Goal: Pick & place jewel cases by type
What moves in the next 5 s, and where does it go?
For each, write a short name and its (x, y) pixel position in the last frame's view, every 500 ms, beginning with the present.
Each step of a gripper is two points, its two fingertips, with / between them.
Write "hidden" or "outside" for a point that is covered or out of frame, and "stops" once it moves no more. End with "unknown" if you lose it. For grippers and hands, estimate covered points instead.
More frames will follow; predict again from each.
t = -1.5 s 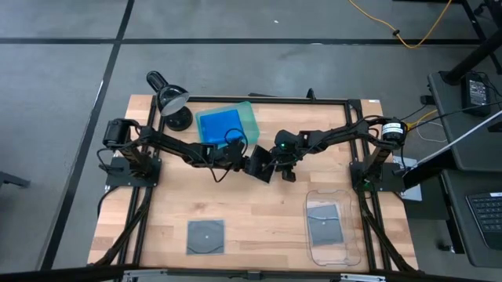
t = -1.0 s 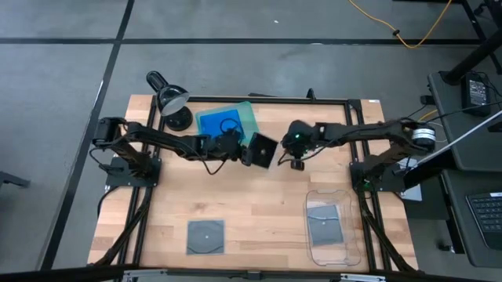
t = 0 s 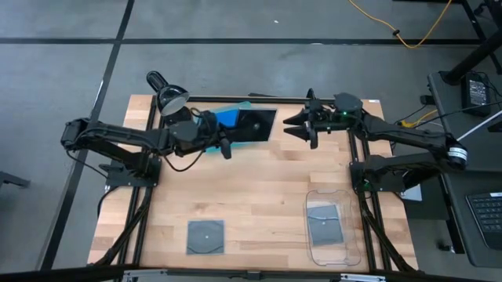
black jewel case: (255, 125) (255, 125) (256, 125) (256, 125) (260, 132) (268, 142) (280, 143) (286, 137) (293, 125) (282, 113) (284, 125)
robot's left gripper: (244, 129)/(244, 129) (243, 127)/(243, 127) (243, 127)/(243, 128) (244, 129)/(244, 130) (238, 131)/(240, 136) (221, 123)/(223, 129) (224, 127)/(226, 133) (223, 128)/(226, 133) (223, 127)/(226, 133) (222, 124)/(225, 129) (219, 119)/(223, 124)
robot's right gripper: (284, 130)/(284, 122) (277, 125)/(275, 116) (269, 129)/(266, 123) (268, 125)/(267, 124) (269, 126)/(268, 124) (280, 136)/(279, 136) (295, 135)/(294, 135) (300, 133)/(298, 132) (309, 123)/(308, 121) (295, 116)/(295, 115) (294, 112)/(294, 110)

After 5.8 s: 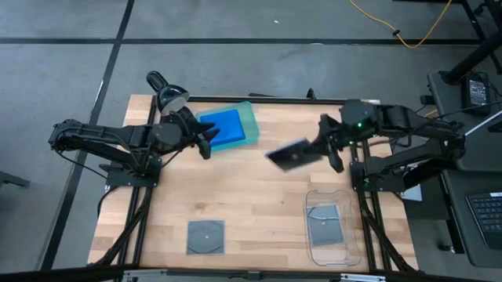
black jewel case: (294, 155) (312, 163) (322, 190) (353, 228) (354, 233) (343, 229) (333, 225) (326, 222) stops
robot's right gripper: (305, 153)/(305, 152) (323, 160)/(323, 159) (329, 187)/(330, 187) (357, 220)/(357, 219) (357, 226)/(356, 224) (339, 220)/(338, 219) (331, 219)/(330, 218) (328, 218)/(326, 216) (330, 219)/(327, 215) (328, 215)/(323, 208) (330, 208)/(326, 200)

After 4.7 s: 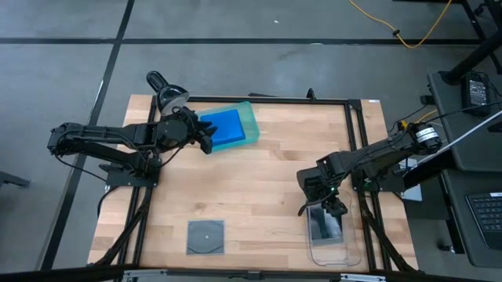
black jewel case: (206, 237) (206, 237) (206, 237) (206, 237) (206, 237) (206, 237) (206, 234) (211, 220) (209, 192) (198, 173) (197, 172)
robot's left gripper: (213, 124)/(218, 128) (213, 124)/(218, 128) (223, 156)/(226, 161) (216, 209)/(216, 209) (203, 251)/(203, 251) (201, 273)/(201, 273) (203, 256)/(203, 256) (214, 238)/(214, 238) (218, 210)/(218, 210) (183, 195)/(183, 195) (169, 169)/(169, 169)
robot's right gripper: (328, 213)/(323, 205) (328, 199)/(325, 190) (297, 149)/(301, 140) (294, 137)/(296, 134) (293, 132)/(293, 131) (293, 132)/(294, 131) (292, 130)/(292, 129) (291, 128)/(292, 127) (281, 144)/(281, 143) (274, 146)/(275, 145) (274, 143)/(274, 142)

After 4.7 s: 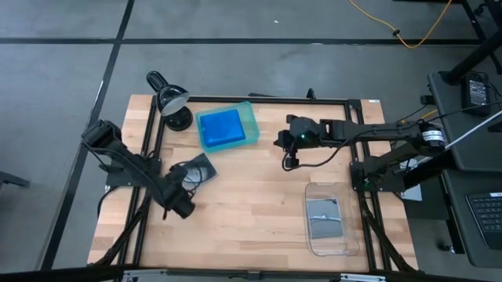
black jewel case: (197, 172) (197, 172) (197, 172) (197, 172) (200, 175) (205, 179) (206, 181) (207, 181) (211, 180) (226, 179) (242, 180)
robot's left gripper: (172, 183)/(172, 183) (174, 162)/(174, 162) (184, 151)/(184, 151) (184, 156)/(184, 156) (196, 160)/(196, 160) (201, 161)/(201, 161) (183, 170)/(183, 170) (184, 187)/(184, 187) (191, 183)/(191, 183) (207, 179)/(207, 179) (225, 172)/(225, 172)
robot's right gripper: (274, 144)/(274, 143) (274, 144)/(274, 143) (274, 144)/(274, 143) (275, 144)/(275, 143) (275, 144)/(275, 143) (275, 143)/(275, 142) (277, 143)/(277, 142) (278, 141)/(278, 140) (278, 142)/(278, 141) (283, 155)/(283, 154) (284, 159)/(284, 158)

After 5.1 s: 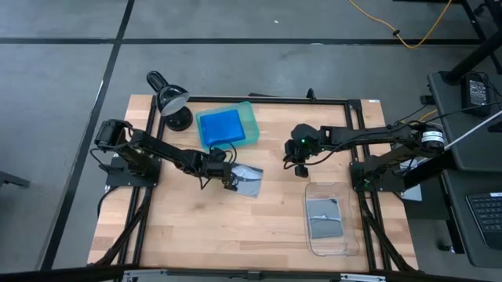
black jewel case: (246, 180) (249, 180) (253, 179) (257, 178) (259, 177) (261, 176) (262, 176) stops
robot's left gripper: (224, 170)/(224, 170) (216, 181)/(216, 181) (230, 190)/(230, 190) (239, 182)/(239, 182) (242, 175)/(242, 175) (238, 182)/(238, 182) (246, 182)/(246, 182) (242, 175)/(242, 175) (242, 170)/(245, 171) (241, 172)/(248, 174) (248, 178)/(254, 179)
robot's right gripper: (284, 161)/(284, 160) (281, 168)/(280, 167) (280, 174)/(280, 173) stops

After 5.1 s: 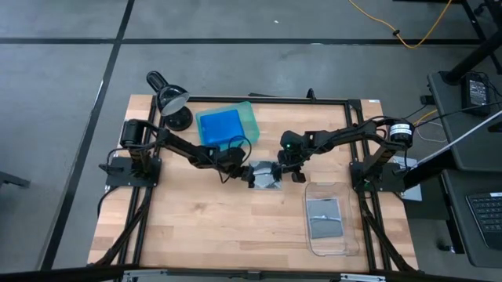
black jewel case: (266, 175) (266, 177) (268, 181) (269, 180) (269, 178) (269, 176) (268, 173) (267, 172) (266, 172) (266, 171) (261, 164)
robot's left gripper: (249, 177)/(255, 179) (250, 178)/(255, 180) (257, 184)/(260, 186) (260, 181)/(263, 183) (258, 175)/(261, 177) (256, 174)/(261, 177) (262, 164)/(268, 167) (258, 164)/(264, 168) (256, 166)/(259, 168) (257, 166)/(259, 167) (254, 161)/(255, 161)
robot's right gripper: (282, 173)/(282, 172) (282, 173)/(282, 172) (282, 172)/(282, 172) (282, 172)/(282, 172) (282, 173)/(282, 172) (282, 173)/(282, 172) (282, 173)/(281, 172) (282, 173)/(282, 172) (282, 173)/(282, 172) (283, 172)/(283, 172) (285, 158)/(285, 157)

